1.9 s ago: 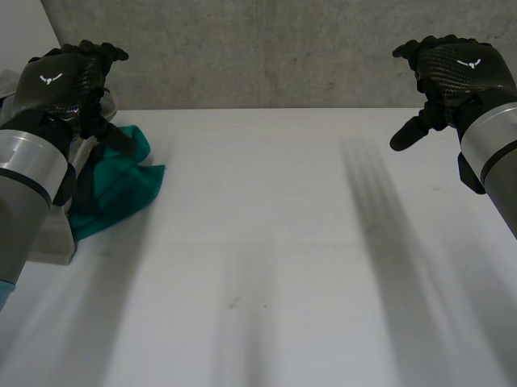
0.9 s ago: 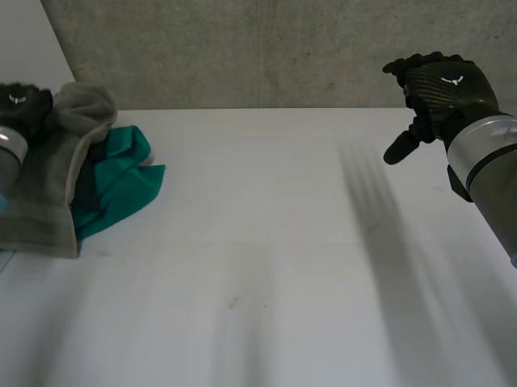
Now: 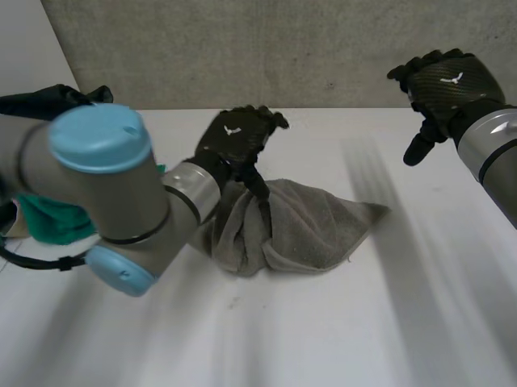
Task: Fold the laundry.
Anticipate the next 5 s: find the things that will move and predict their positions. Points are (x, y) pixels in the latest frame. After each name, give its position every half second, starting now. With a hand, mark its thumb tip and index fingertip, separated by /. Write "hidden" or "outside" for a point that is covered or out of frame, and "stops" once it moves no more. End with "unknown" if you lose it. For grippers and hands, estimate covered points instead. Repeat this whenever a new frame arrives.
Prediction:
gray towel: (279, 226) (277, 226) (275, 226) (222, 209) (218, 215) (251, 253) (252, 239) (247, 231) (283, 210) (299, 227) (304, 234)
left robot hand: (266, 196)/(287, 126) (248, 212)/(262, 162) (230, 227)/(238, 198) (224, 141)/(232, 114) (231, 125)/(238, 99) (251, 217)/(259, 196) (234, 191)/(241, 171) (227, 165)/(232, 145) (220, 181)/(225, 165) (218, 211)/(229, 154) (216, 246)/(226, 176)
right robot hand: (408, 162)/(389, 76) (373, 201)/(353, 142) (338, 239)/(317, 208) (379, 192)/(352, 124) (311, 230)/(299, 199) (325, 187)/(310, 162) (351, 225)/(335, 162) (286, 288)/(274, 223) (356, 174)/(347, 151) (370, 194)/(351, 137) (382, 227)/(365, 183)

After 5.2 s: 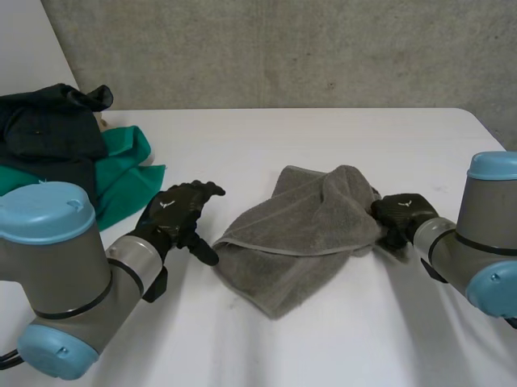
gray towel: (304, 234) (317, 219) (330, 212) (304, 226) (299, 228) (325, 197) (299, 218) (254, 189) (218, 145) (232, 180) (240, 210)
left robot hand: (215, 261)/(224, 193) (251, 267)/(257, 208) (243, 237)/(249, 209) (228, 222)/(244, 175) (200, 233)/(209, 183) (197, 191)/(199, 168) (173, 181)/(178, 167) (181, 109)/(187, 89) (179, 44)/(188, 16) (184, 81)/(191, 56) (169, 131)/(177, 106)
right robot hand: (386, 244)/(374, 218) (428, 121)/(418, 93) (447, 120)/(432, 95) (438, 176)/(425, 154) (439, 186)/(427, 165) (493, 133)/(482, 112) (514, 143)/(488, 107) (396, 196)/(382, 129) (287, 248)/(284, 182) (315, 197)/(307, 162) (347, 193)/(334, 164)

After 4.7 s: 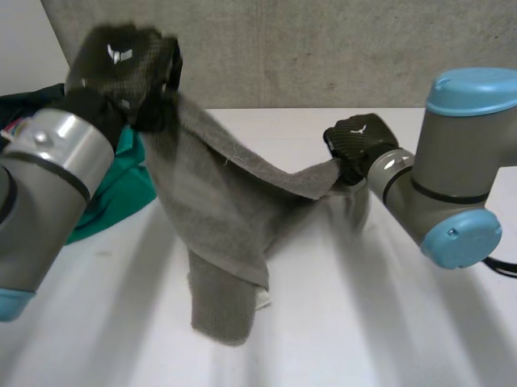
gray towel: (238, 206) (241, 213) (245, 221) (252, 204) (267, 151) (282, 97) (285, 73) (280, 169) (279, 193) (284, 198) (300, 227)
left robot hand: (166, 119)/(173, 94) (172, 139)/(180, 115) (178, 158)/(187, 136) (182, 169)/(191, 148) outside outside (166, 101)/(176, 74) (182, 209)/(198, 158) (169, 254)/(184, 212) (197, 259)/(209, 224) (162, 298)/(185, 262)
right robot hand: (346, 179)/(334, 157) (348, 202)/(335, 169) (349, 224)/(335, 181) (351, 238)/(336, 188) outside outside (456, 36)/(446, 16) (444, 173)/(431, 155) (440, 212)/(426, 195) (444, 223)/(429, 205) (473, 247)/(455, 227)

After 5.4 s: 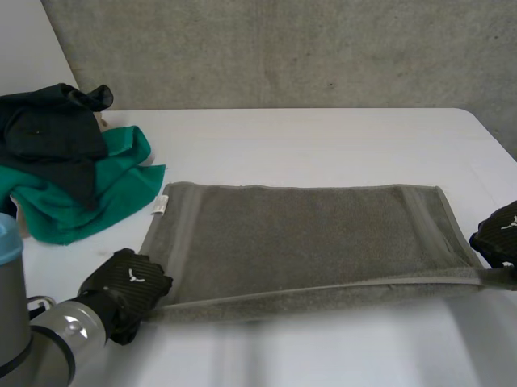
gray towel: (313, 250) (318, 237) (323, 221) (323, 221) (368, 225) (339, 226) (324, 229) (327, 232) (325, 235) (322, 238) (318, 241)
left robot hand: (133, 329)/(166, 292) (175, 249)/(203, 209) (206, 179)/(233, 131) (200, 211)/(227, 147) (183, 222)/(212, 149) (179, 221)/(208, 144) (205, 219)/(238, 141) (220, 223)/(253, 143) (221, 222)/(251, 140) (226, 215)/(253, 131) (231, 208)/(255, 123)
right robot hand: (497, 266)/(475, 244) (476, 227)/(456, 187) (457, 182)/(439, 120) (472, 232)/(455, 203) (469, 177)/(447, 147) (372, 202)/(333, 149) (391, 240)/(360, 199) (352, 266)/(321, 233) (297, 278)/(260, 241) (297, 281)/(262, 245) (297, 284)/(264, 250)

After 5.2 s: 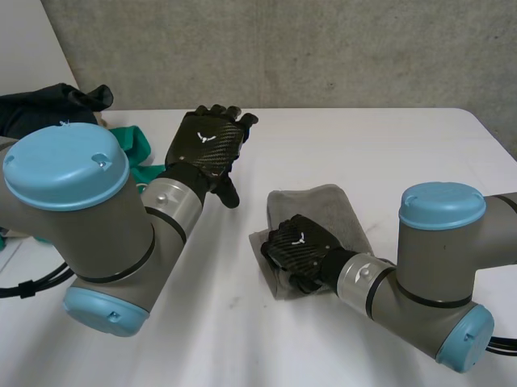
gray towel: (317, 242) (317, 242) (317, 242) (336, 230) (386, 202) (435, 174) (481, 160) (483, 164) stops
dark navy shorts: (53, 137) (53, 137) (53, 137) (53, 137) (53, 137) (53, 137) (53, 137) (53, 137) (53, 139) (82, 143) (101, 157)
left robot hand: (233, 205)/(256, 119) (272, 239)/(294, 164) (289, 248)/(311, 176) (285, 230)/(313, 151) (300, 227)/(341, 145) (316, 225)/(369, 139) (323, 218)/(384, 129) (286, 194)/(338, 107) (123, 150)/(144, 108) (123, 77)/(132, 53) (189, 98)/(205, 39)
right robot hand: (297, 285)/(265, 252) (332, 264)/(309, 211) (366, 250)/(348, 185) (398, 236)/(382, 177) (432, 210)/(425, 162) (467, 183)/(469, 146) (507, 171)/(515, 143) outside (414, 247)/(374, 180) (427, 221)/(394, 148) (441, 205)/(417, 128)

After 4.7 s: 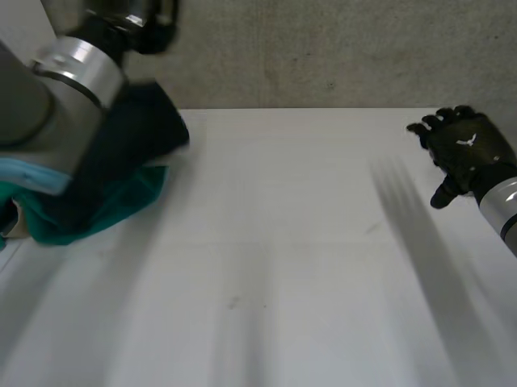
dark navy shorts: (101, 145) (101, 165) (107, 152) (159, 126) (278, 224) (274, 217) (271, 210) (278, 214) (285, 218) (291, 223) (289, 231)
left robot hand: (166, 40)/(175, 16) (205, 137)/(225, 55) (92, 121)/(101, 80) (153, 81)/(165, 54) (284, 201)/(303, 164) (270, 237)/(283, 199) (255, 273)/(263, 234) (239, 216)/(249, 173) (222, 160)/(234, 113) (207, 132)/(223, 79) (203, 217)/(229, 151)
right robot hand: (435, 204)/(408, 127) (445, 206)/(422, 128) (436, 229)/(412, 155) (438, 230)/(414, 156) (431, 228)/(407, 157) (382, 239)/(359, 181) (333, 250)/(311, 206) (345, 208)/(329, 160) (358, 166)/(346, 114) (377, 147)/(366, 93) (423, 215)/(394, 170)

